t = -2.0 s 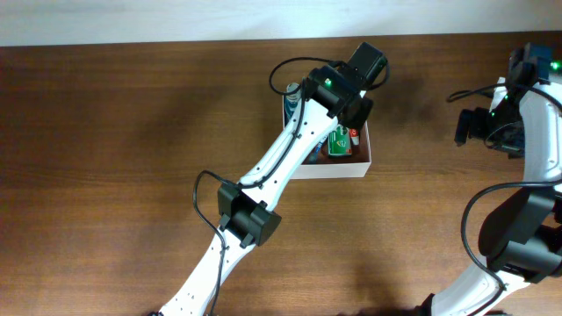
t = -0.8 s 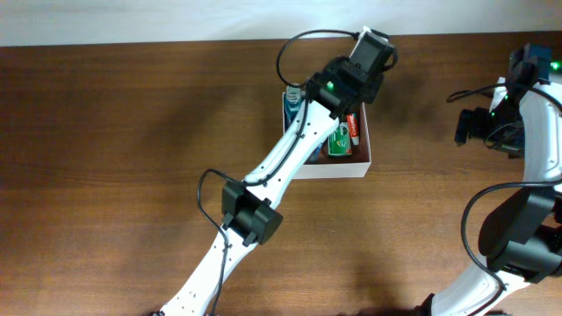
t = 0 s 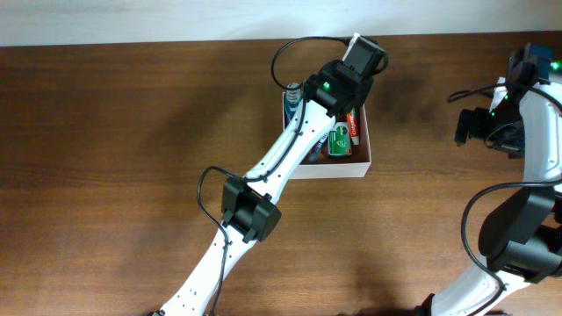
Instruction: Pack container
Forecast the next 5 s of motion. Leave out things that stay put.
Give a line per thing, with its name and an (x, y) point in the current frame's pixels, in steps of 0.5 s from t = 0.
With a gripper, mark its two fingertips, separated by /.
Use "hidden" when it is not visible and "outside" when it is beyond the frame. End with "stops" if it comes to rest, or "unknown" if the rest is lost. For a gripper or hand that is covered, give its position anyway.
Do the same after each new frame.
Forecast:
red and teal toothpaste tube: (352, 120) (352, 120) (352, 120) (352, 120) (352, 122) (353, 128) (354, 134) stops
robot's left gripper: (349, 75)/(349, 75) (349, 76)/(349, 76) (360, 72)/(360, 72) (359, 77)/(359, 77) (350, 81)/(350, 81) (351, 84)/(351, 84) (351, 90)/(351, 90) (335, 65)/(375, 77) (305, 43)/(354, 56) (211, 44)/(269, 48) (125, 83)/(192, 82)

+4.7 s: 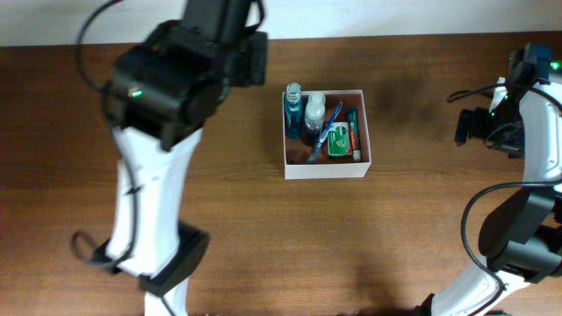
robot's left gripper: (186, 44)/(249, 48) (127, 101)/(193, 100) (138, 105)/(202, 104) (164, 119)/(220, 121) (166, 149)/(217, 158) (148, 176)/(199, 179) (127, 190)/(181, 188) (124, 192)/(178, 190) (125, 194)/(177, 190) (129, 205)/(178, 199) (129, 205)/(178, 199)

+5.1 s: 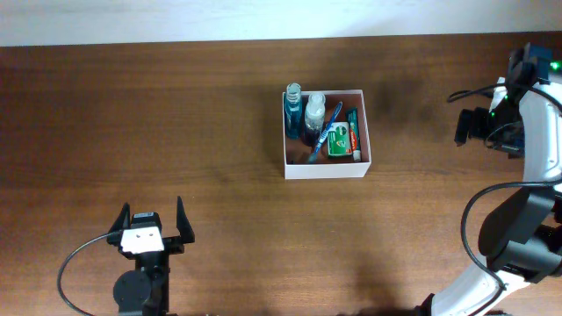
robot's right gripper: (459, 144)/(505, 156) (459, 144)/(505, 156) (460, 143)/(506, 155) (463, 122)/(519, 131) (453, 128)/(514, 134) (405, 179)/(454, 173) (389, 193)/(436, 181) (389, 190)/(437, 177) (379, 198)/(422, 186) stops

